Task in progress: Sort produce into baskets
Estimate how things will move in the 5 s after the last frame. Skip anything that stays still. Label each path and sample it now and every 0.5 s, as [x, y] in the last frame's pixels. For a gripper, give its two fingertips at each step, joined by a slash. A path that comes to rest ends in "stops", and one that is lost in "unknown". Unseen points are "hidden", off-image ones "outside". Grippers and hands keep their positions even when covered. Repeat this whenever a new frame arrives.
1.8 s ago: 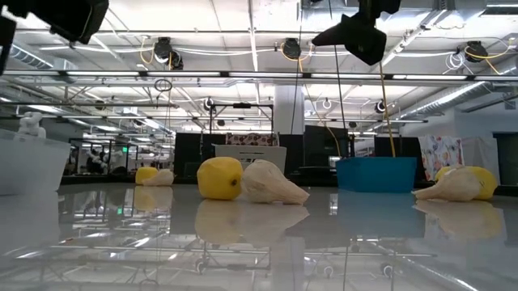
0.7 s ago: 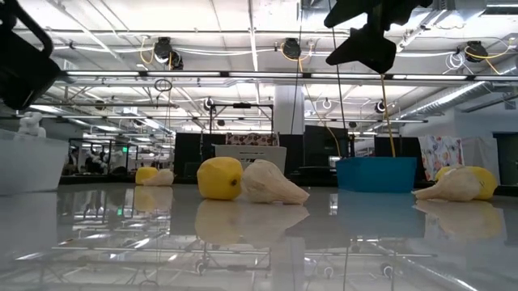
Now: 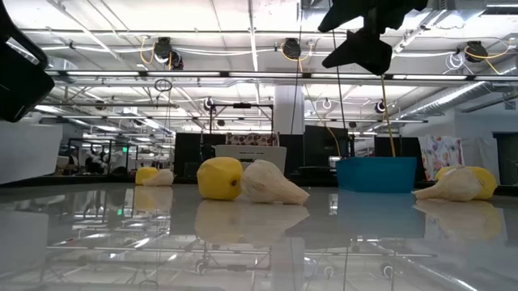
translucent plastic bin: [27, 152] [22, 167] [22, 167] [22, 167] [27, 165] [32, 163] stops
robot's left gripper: outside outside [0, 84]/[5, 79] outside outside [10, 154]/[11, 153] outside [29, 105]/[35, 96] [182, 11]/outside [193, 19]/outside [208, 49]/[213, 31]
robot's right gripper: [319, 33]/[323, 65] [317, 29]/[320, 62] [315, 31]/[320, 64] [315, 31]/[320, 64] [315, 31]/[320, 64] [315, 32]/[321, 65] [315, 32]/[321, 65] [320, 17]/[327, 57] [441, 60]/[427, 78] [493, 129]/[464, 133] [494, 167]/[457, 165]

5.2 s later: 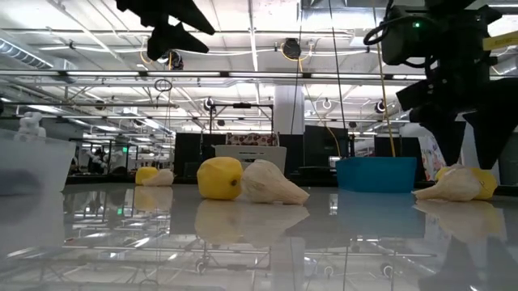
yellow lemon: [468, 183] [466, 183] [423, 148] [323, 105] [265, 103] [252, 124] hidden hidden hidden hidden hidden
robot's left gripper: [209, 50]/[214, 33] [178, 36]/[179, 19] [168, 26]/[168, 8] [163, 55]/[164, 39] [164, 60]/[169, 45] [158, 72]/[165, 60] [152, 82]/[162, 73] [150, 115]/[165, 108] [140, 149]/[167, 145] [131, 173]/[160, 171] [134, 177]/[160, 176]
robot's right gripper: [488, 170]/[455, 167] [495, 203]/[465, 194] [454, 173]/[442, 170] [290, 95]/[297, 99] [253, 112]/[263, 117] [240, 133]/[252, 138] [249, 123]/[267, 132] [263, 37]/[279, 62] [275, 12]/[292, 42] [283, 7]/[297, 39] [286, 9]/[300, 40]

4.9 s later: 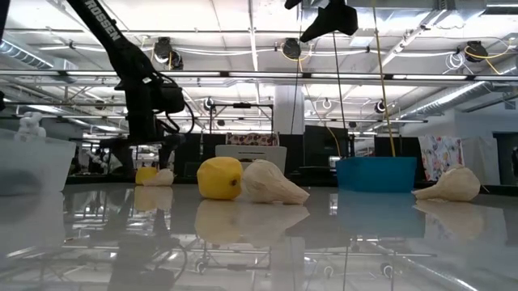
yellow lemon: [147, 176] [147, 176] [185, 118] [229, 116] [252, 130] hidden hidden hidden hidden hidden hidden
robot's left gripper: [133, 177]/[162, 176] [138, 177]/[157, 175] [179, 123]/[194, 114] [232, 102]/[245, 89] [249, 141]/[263, 131] [247, 143]/[265, 131] [253, 104]/[258, 92] [249, 102]/[215, 97] [241, 147]/[197, 144] [235, 186]/[189, 183] [230, 180]/[198, 177]
robot's right gripper: [286, 9]/[300, 40] [287, 4]/[301, 37] outside/[302, 32] outside/[300, 32] outside/[303, 25] outside/[305, 20] outside/[313, 19] outside/[350, 10] outside/[354, 11] outside/[354, 11] outside/[356, 14]

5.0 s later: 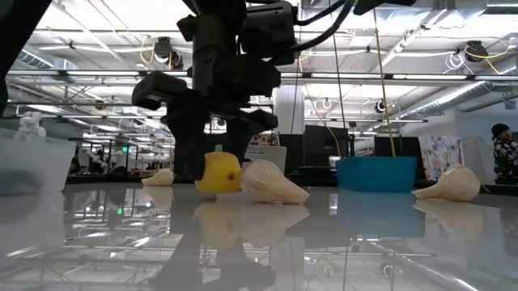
yellow lemon: [218, 173] [241, 114] [245, 115] [240, 143] hidden hidden hidden hidden hidden hidden hidden
robot's left gripper: [230, 180]/[198, 177] [247, 121]/[232, 118] [246, 118]/[246, 118] [233, 146]/[246, 141] [231, 137]/[247, 129] [201, 104]/[206, 93] [186, 117]/[188, 107] [188, 118]/[191, 107] [198, 115]/[201, 104] stops
robot's right gripper: outside/[356, 14] outside/[349, 17] outside/[343, 21] outside/[340, 22] outside/[353, 17] outside/[481, 15] outside outside outside outside outside

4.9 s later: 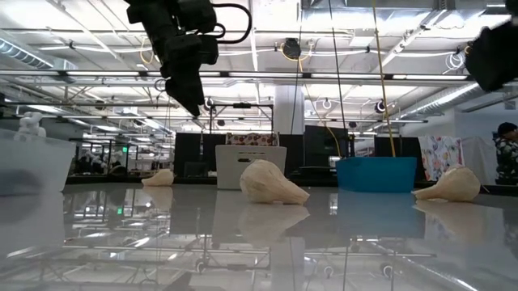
yellow lemon: hidden [381, 95] [318, 83] [266, 90] hidden hidden hidden hidden hidden hidden hidden
robot's left gripper: [197, 115]/[201, 104] [179, 115]/[182, 96] [121, 69]/[114, 26] outside outside outside outside outside outside outside [76, 34]/outside
robot's right gripper: outside [481, 108]/[467, 126] [278, 73]/[284, 82] [253, 87]/[263, 92] [245, 124]/[255, 128] [245, 128]/[259, 133] [248, 130]/[265, 138] [248, 129]/[265, 139] [247, 121]/[264, 133] [249, 109]/[266, 123] [257, 79]/[273, 99]

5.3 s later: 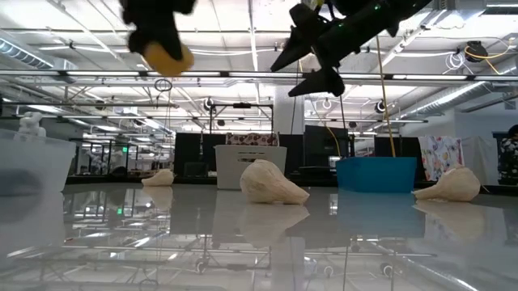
orange fruit: [168, 57] [236, 119] [245, 138] [245, 158] hidden hidden hidden hidden hidden hidden hidden
white garlic bulb: [270, 184] [270, 184] [270, 184] [270, 184] [270, 184] [270, 184] [270, 184] [271, 184] [271, 155] [301, 130] [350, 120]
robot's left gripper: [172, 75]/[178, 59] [237, 127]/[248, 117] [244, 144]/[257, 138] [239, 146]/[256, 141] [225, 105]/[239, 96] [179, 89]/[187, 76] [167, 86]/[172, 70] [167, 86]/[167, 69] [167, 86]/[168, 71] [166, 87]/[169, 72] [164, 88]/[174, 72]
robot's right gripper: [270, 70]/[286, 94] [292, 69]/[317, 102] [300, 54]/[332, 92] [296, 55]/[328, 93] [294, 54]/[321, 90] [284, 48]/[286, 83] [246, 119]/[253, 141] [248, 193]/[263, 197] [236, 168]/[245, 174] [276, 108]/[279, 111] [336, 126]/[340, 126]

